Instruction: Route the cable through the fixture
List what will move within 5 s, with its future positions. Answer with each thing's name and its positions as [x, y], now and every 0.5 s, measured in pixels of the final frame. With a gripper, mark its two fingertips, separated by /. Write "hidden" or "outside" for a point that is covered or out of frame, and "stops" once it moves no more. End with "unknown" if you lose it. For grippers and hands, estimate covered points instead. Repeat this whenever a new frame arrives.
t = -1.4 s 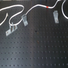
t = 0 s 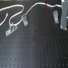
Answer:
white cable with red tape: [28, 11] [28, 11] [28, 11] [28, 11] [28, 11] [27, 10] stops
robot gripper: [62, 8]/[62, 7] [61, 9]/[61, 7] [61, 9]/[60, 8] [59, 10]/[59, 8] [58, 10]/[58, 9] [56, 11]/[56, 10] [55, 11]/[54, 10] [54, 12]/[54, 10] [53, 12]/[54, 11] [53, 12]/[54, 11] [53, 12]/[54, 11]

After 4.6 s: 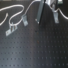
robot gripper: [53, 12]/[54, 11] [53, 12]/[54, 11] [51, 12]/[53, 12] [50, 12]/[51, 12] [50, 12]/[51, 12] [52, 12]/[53, 12] [52, 13]/[54, 12] [51, 12]/[52, 12] [50, 12]/[51, 11] [49, 13]/[50, 12] [49, 14]/[50, 13]

